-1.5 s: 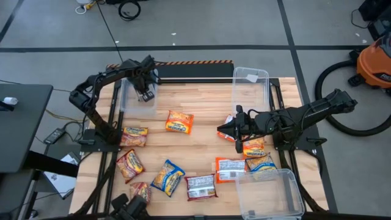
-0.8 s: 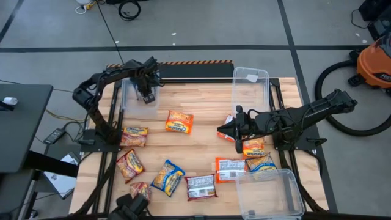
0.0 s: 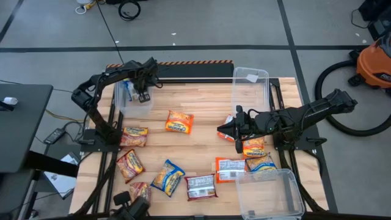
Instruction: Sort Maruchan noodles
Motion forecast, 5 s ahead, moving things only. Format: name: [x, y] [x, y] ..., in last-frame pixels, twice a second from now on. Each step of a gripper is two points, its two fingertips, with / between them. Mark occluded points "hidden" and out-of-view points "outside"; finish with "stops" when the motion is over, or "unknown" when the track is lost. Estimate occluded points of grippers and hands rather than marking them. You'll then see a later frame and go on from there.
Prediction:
robot's left gripper: [141, 91]/[141, 91] [138, 90]/[138, 90] [146, 86]/[146, 87] [153, 88]/[153, 88] [145, 88]/[145, 88] [142, 94]/[142, 94] [140, 91]/[140, 91] [141, 90]/[141, 90] [138, 87]/[138, 87] [145, 87]/[145, 87] [161, 133]/[161, 133]

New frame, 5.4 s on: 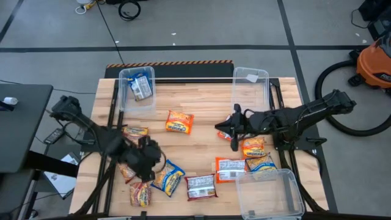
blue and yellow noodle packet: [168, 178] [168, 178] [168, 178] [168, 178] [168, 180] [167, 180] [170, 172] [167, 149] [157, 130] [151, 108] [142, 90]
robot's left gripper: [160, 160]/[160, 162] [171, 154]/[173, 161] [174, 157]/[174, 163] [175, 161]/[173, 168] [174, 166]/[172, 171] [172, 167]/[171, 167] [169, 160]/[169, 160] [162, 149]/[162, 149] [152, 127]/[152, 127] [147, 103]/[147, 103] [137, 84]/[137, 84]
robot's right gripper: [214, 128]/[215, 127] [206, 147]/[206, 145] [201, 157]/[201, 155] [198, 159]/[198, 158] [198, 160]/[198, 158] [202, 161]/[202, 159] [205, 158]/[205, 156] [206, 157]/[206, 155] [206, 156]/[206, 155] [207, 157]/[206, 155] [208, 161]/[208, 159]

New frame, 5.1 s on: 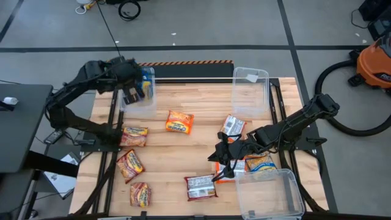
blue and yellow noodle packet: [139, 86] [138, 87] [139, 89] [140, 90] [141, 91] stops
robot's left gripper: [133, 79]/[133, 79] [127, 76]/[127, 76] [132, 79]/[132, 80] [137, 85]/[137, 85] [140, 86]/[140, 86] [136, 82]/[136, 82] [142, 84]/[142, 84] [133, 85]/[133, 86] [138, 83]/[138, 83] stops

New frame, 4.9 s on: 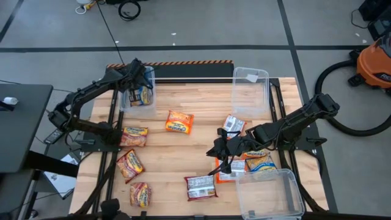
orange noodle packet, label side up: [231, 170] [231, 170] [231, 170] [231, 170] [231, 170] [231, 170] [231, 170] [231, 170] [231, 170] [231, 170] [223, 171]
robot's left gripper: [136, 84]/[136, 84] [138, 84]/[138, 84] [138, 83]/[138, 86] [138, 83]/[139, 86] [145, 93]/[146, 94] [152, 96]/[153, 98] [171, 131]/[170, 134] [176, 154]/[174, 156] [180, 160]/[179, 162] stops
robot's right gripper: [207, 155]/[207, 154] [207, 156]/[207, 154] [207, 155]/[206, 153] [207, 155]/[206, 153] [207, 156]/[207, 154] [214, 156]/[214, 154] [245, 156]/[245, 156] [237, 148]/[238, 148] [245, 153]/[247, 152] [247, 165]/[250, 163] [227, 166]/[230, 165]

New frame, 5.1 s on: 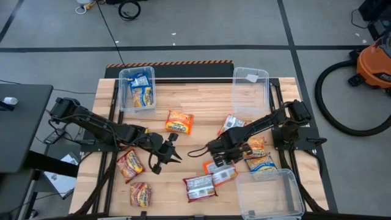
blue and yellow noodle packet: [261, 166] [261, 166] [261, 165] [260, 165] [248, 162] [217, 147] [206, 143] [201, 144] stops
orange noodle packet, label side up: [232, 128] [232, 128] [232, 128] [232, 128] [230, 127] [223, 121] stops
orange and yellow noodle packet: [253, 147] [253, 147] [253, 147] [253, 147] [249, 145] [236, 136] stops
orange noodle packet, label side up: [221, 171] [220, 171] [220, 171] [220, 171] [218, 171] [208, 168] stops
robot's left gripper: [182, 160]/[181, 162] [179, 165]/[177, 168] [178, 167]/[177, 170] [179, 166]/[178, 169] [180, 164]/[179, 167] [171, 157]/[170, 159] [165, 164]/[164, 166] [164, 164]/[163, 166] [168, 165]/[167, 167] stops
robot's right gripper: [232, 166]/[235, 164] [246, 162]/[251, 160] [245, 163]/[250, 161] [245, 163]/[248, 161] [237, 154]/[237, 154] [211, 135]/[211, 135] [196, 137]/[196, 137] [186, 145]/[187, 143] [192, 160]/[192, 154] [200, 160]/[199, 154] [212, 160]/[211, 155]

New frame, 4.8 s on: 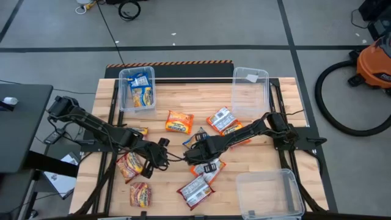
blue and yellow noodle packet: [199, 142] [199, 142] [199, 142] [199, 142] [199, 142] [199, 142] [200, 143] [198, 143] [194, 141] [192, 140] [190, 141]
robot's left gripper: [169, 165]/[168, 167] [167, 162]/[166, 164] [175, 160]/[174, 162] [174, 170]/[172, 172] [160, 188]/[159, 188] [152, 186]/[152, 186] [161, 160]/[160, 160] stops
robot's right gripper: [206, 159]/[204, 153] [212, 155]/[214, 150] [199, 154]/[201, 148] [199, 160]/[201, 154] [197, 175]/[199, 170] [209, 169]/[209, 162] [215, 154]/[218, 149] [203, 132]/[204, 127] [213, 148]/[211, 143] [202, 147]/[200, 142] [199, 145]/[199, 145]

